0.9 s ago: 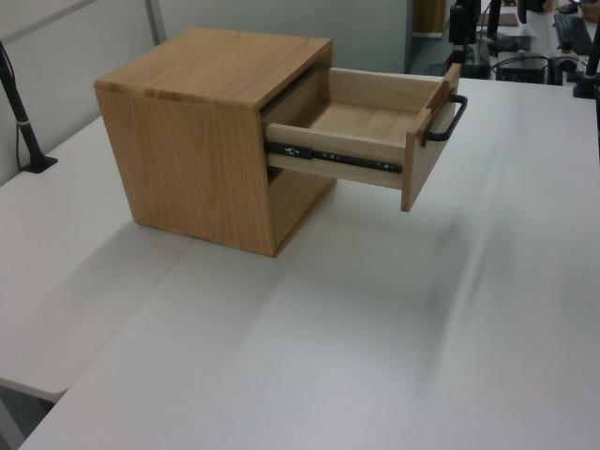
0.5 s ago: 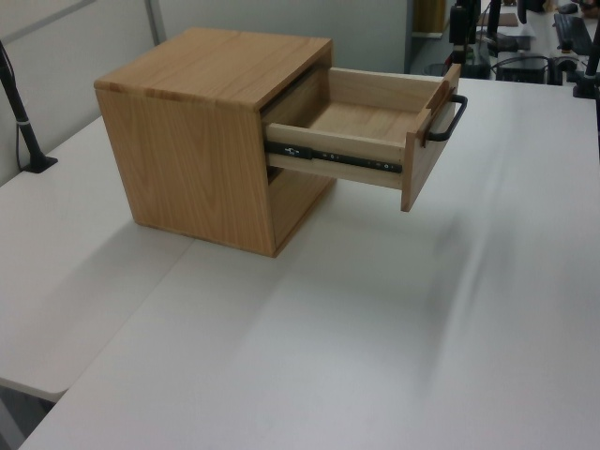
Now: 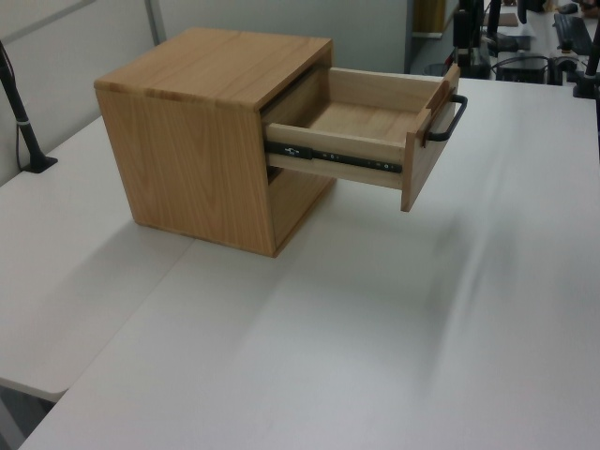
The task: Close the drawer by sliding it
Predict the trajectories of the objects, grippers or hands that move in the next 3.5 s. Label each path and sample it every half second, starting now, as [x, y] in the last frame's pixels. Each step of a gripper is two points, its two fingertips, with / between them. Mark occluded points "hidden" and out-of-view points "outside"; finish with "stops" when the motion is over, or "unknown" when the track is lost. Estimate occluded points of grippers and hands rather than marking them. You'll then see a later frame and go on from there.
wooden drawer with black handle: [367, 130] [367, 130] [367, 130] [367, 130] [341, 127] [301, 122] [263, 117] [243, 114]
gripper: [475, 48]/[466, 66] [479, 55]/[472, 72] [479, 110]/[480, 115] [478, 127]/[478, 128] [436, 124]/[436, 124] [383, 129]/[383, 130] [333, 119]/[333, 120] [317, 116]/[315, 117]

